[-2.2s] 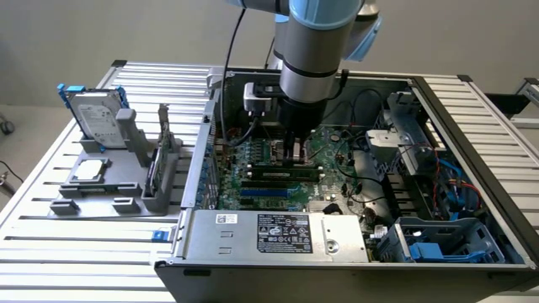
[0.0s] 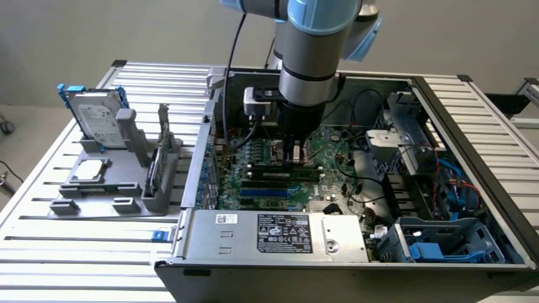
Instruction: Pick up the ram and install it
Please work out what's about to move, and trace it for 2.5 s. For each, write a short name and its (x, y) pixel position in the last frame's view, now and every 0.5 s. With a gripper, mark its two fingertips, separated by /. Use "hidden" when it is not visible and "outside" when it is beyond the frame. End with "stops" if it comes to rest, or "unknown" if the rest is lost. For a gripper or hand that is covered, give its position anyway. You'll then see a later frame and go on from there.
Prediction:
gripper: (287, 167)/(287, 168) (287, 169)/(287, 169) (287, 166)/(287, 167) (288, 159)/(289, 159) stops

